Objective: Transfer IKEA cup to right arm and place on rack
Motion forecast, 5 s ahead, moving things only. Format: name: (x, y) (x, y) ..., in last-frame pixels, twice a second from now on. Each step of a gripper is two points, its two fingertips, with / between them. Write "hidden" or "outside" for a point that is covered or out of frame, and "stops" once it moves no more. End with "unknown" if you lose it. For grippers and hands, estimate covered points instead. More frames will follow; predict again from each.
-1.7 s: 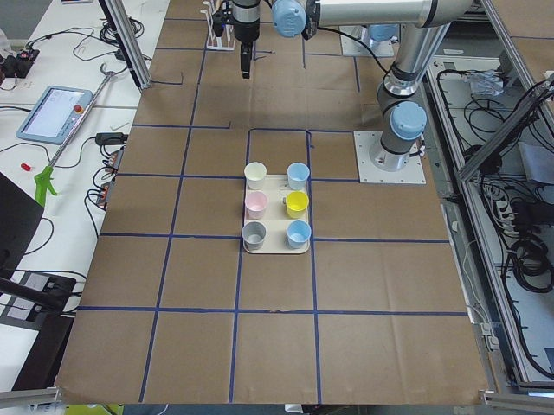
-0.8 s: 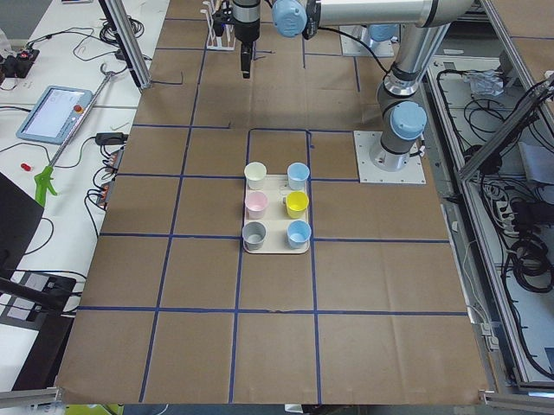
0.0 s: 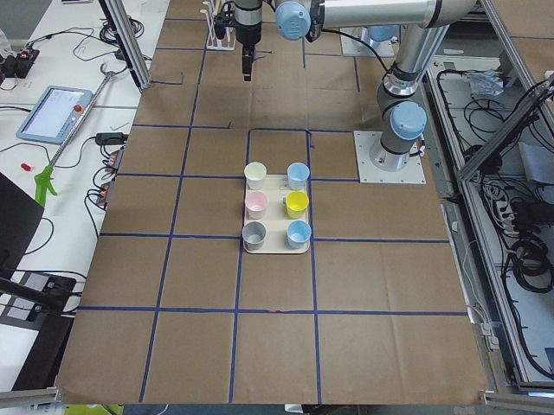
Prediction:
cream white cup: (255, 176) (255, 176) (255, 176) (255, 176) (255, 176) (255, 176) (255, 176) (255, 176) (254, 176) (247, 169) (236, 154)
robot's left gripper: (248, 82)/(250, 64) (246, 111)/(247, 92) (254, 145)/(254, 123) (258, 156)/(256, 134) (255, 161)/(254, 141) (253, 168)/(255, 148) (261, 172)/(262, 153) (260, 174)/(260, 157) (258, 169)/(258, 166) (250, 161)/(250, 161) (240, 143)/(240, 143)
robot's right gripper: outside outside outside outside (242, 4)/(248, 2) (238, 0)/(246, 7) outside/(244, 3) outside/(242, 10) outside/(244, 16) outside/(246, 19) outside/(247, 13)

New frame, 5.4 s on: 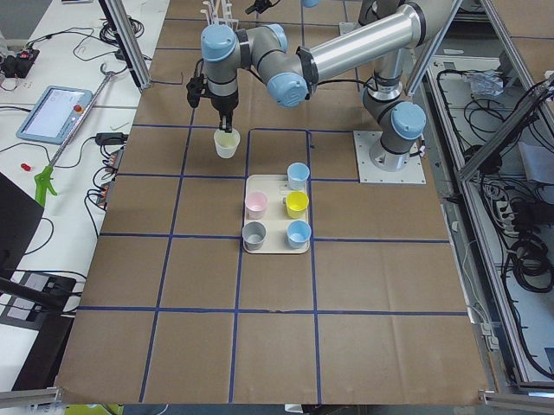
cream white cup: (227, 143) (219, 108) (211, 74) (208, 44) (221, 37) (235, 29) stops
robot's left gripper: (229, 132)/(229, 131) (205, 103)/(205, 102) (200, 56)/(200, 56) (221, 41)/(221, 41) (242, 28)/(242, 28) (247, 27)/(247, 27) stops
robot's right gripper: outside/(247, 13) outside/(247, 14) outside/(252, 16) outside/(256, 18) outside/(255, 18) outside/(253, 18) (243, 4)/(254, 25) (239, 10)/(250, 29) (235, 13)/(246, 32) (232, 17)/(244, 35) (230, 18)/(243, 37)

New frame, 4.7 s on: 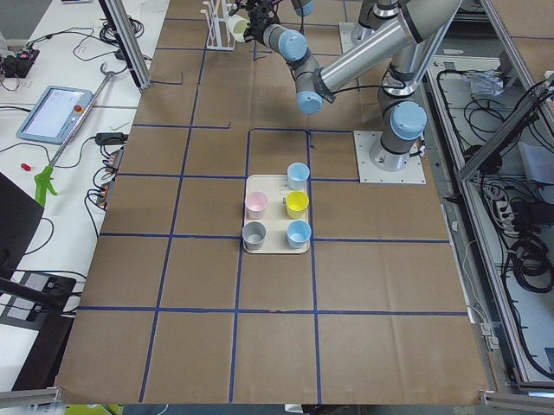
robot's left gripper: (249, 26)/(250, 25) (249, 26)/(250, 25) (249, 26)/(250, 25) (248, 25)/(251, 23) (242, 30)/(259, 18) (236, 44)/(253, 29) (226, 75)/(238, 58) (219, 101)/(223, 83) (233, 86)/(234, 68) (248, 72)/(248, 54) (257, 81)/(257, 63)
robot's right gripper: (231, 18)/(243, 36) (230, 19)/(242, 37) (230, 21)/(240, 35) (230, 21)/(239, 34) (230, 21)/(239, 34) (226, 18)/(235, 32) (213, 1)/(222, 15) outside outside outside outside

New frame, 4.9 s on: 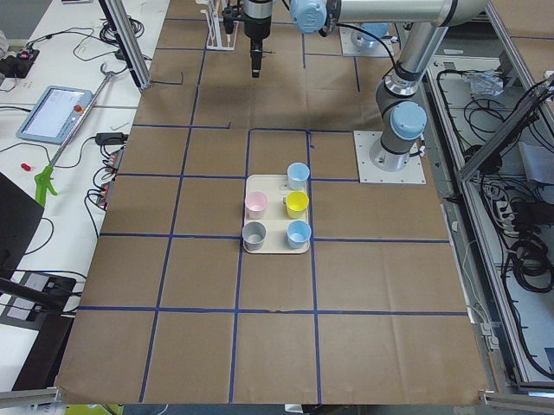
cream white cup: hidden hidden (203, 5) (204, 8) (205, 13) (206, 17) stops
light blue cup: (298, 176) (298, 176) (298, 176) (298, 176) (298, 176) (298, 176) (295, 176) (292, 176) (288, 176) (269, 165) (236, 144)
robot's left gripper: (255, 78)/(255, 60) (282, 115)/(282, 96) (303, 143)/(303, 122) (300, 157)/(300, 136) (297, 170)/(297, 151) (300, 174)/(300, 154) (300, 174)/(300, 157) (299, 168)/(299, 167) (293, 168)/(293, 168) (277, 158)/(277, 157) (243, 138)/(243, 137)
robot's right gripper: outside outside (198, 3)/outside (199, 4)/outside outside outside outside outside outside outside outside/(255, 1)

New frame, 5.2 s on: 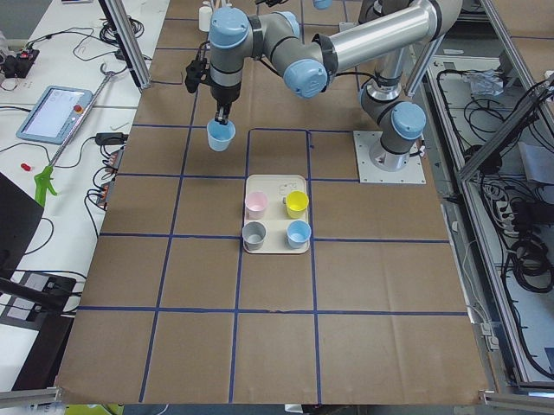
light blue cup: (221, 135) (206, 98) (191, 61) (201, 47) (220, 41) (229, 36) stops
robot's left gripper: (223, 123)/(224, 123) (192, 78)/(192, 78) (193, 48)/(194, 47) (213, 39)/(214, 38) (233, 38)/(234, 37) (240, 33)/(241, 33) stops
robot's right gripper: outside/(255, 3) outside/(257, 10) (249, 1)/(259, 21) (248, 1)/(259, 21) (249, 1)/(259, 22) (250, 8)/(262, 28) (247, 9)/(257, 28) (238, 14)/(250, 33) (230, 15)/(243, 34) (225, 20)/(238, 38) (223, 23)/(237, 41)

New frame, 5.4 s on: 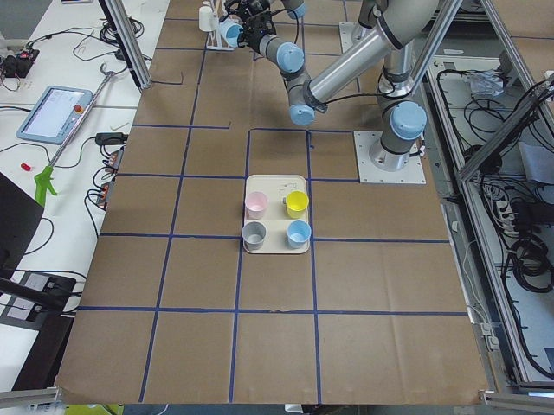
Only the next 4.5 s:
light blue cup: (231, 34) (232, 34) (232, 34) (232, 34) (232, 33) (229, 28) (220, 14) (213, 3) hidden hidden
robot's left gripper: (241, 31)/(242, 31) (241, 31)/(242, 31) (241, 31)/(242, 30) (236, 33)/(246, 28) (231, 37)/(251, 27) (217, 57)/(235, 44) (199, 89)/(211, 70) (187, 98)/(194, 78) (221, 86)/(221, 67) (251, 80)/(249, 61)
robot's right gripper: (222, 24)/(235, 42) (222, 26)/(235, 43) (223, 29)/(233, 42) (223, 29)/(233, 42) (223, 29)/(232, 42) (218, 23)/(228, 37) (210, 8)/(218, 20) outside outside outside

